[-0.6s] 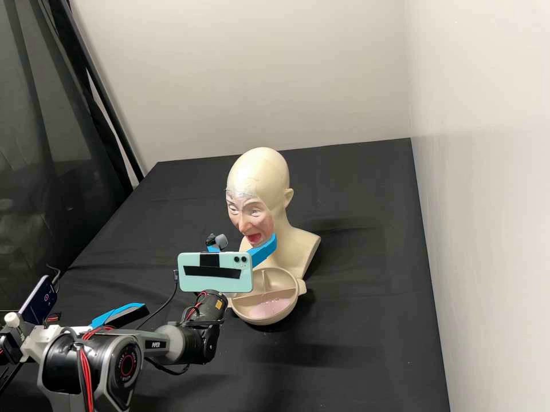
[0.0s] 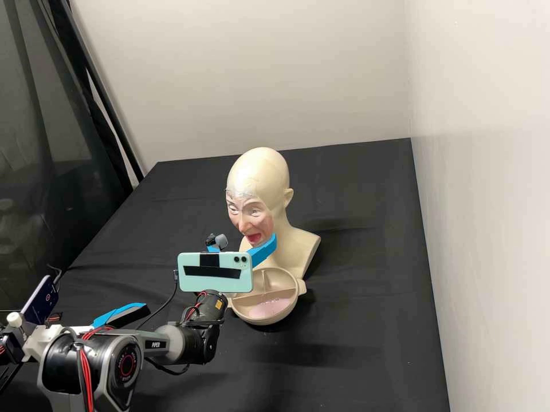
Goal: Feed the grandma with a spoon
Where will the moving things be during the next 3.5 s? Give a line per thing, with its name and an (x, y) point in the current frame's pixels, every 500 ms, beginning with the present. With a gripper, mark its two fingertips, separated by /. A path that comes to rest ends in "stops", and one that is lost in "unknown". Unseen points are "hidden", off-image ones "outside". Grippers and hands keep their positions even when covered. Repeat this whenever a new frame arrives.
left gripper: (148, 307)/(139, 348) (155, 297)/(147, 341) (163, 287)/(156, 335) (169, 279)/(163, 330) (170, 281)/(164, 333) (170, 285)/(166, 339) (171, 289)/(164, 344) (171, 290)/(163, 346)
right gripper: (211, 236)/(274, 234) (211, 236)/(274, 234) (211, 236)/(274, 234) (212, 237)/(274, 236) (214, 244)/(278, 244) (220, 249)/(283, 253) (223, 252)/(277, 255) (225, 253)/(272, 254)

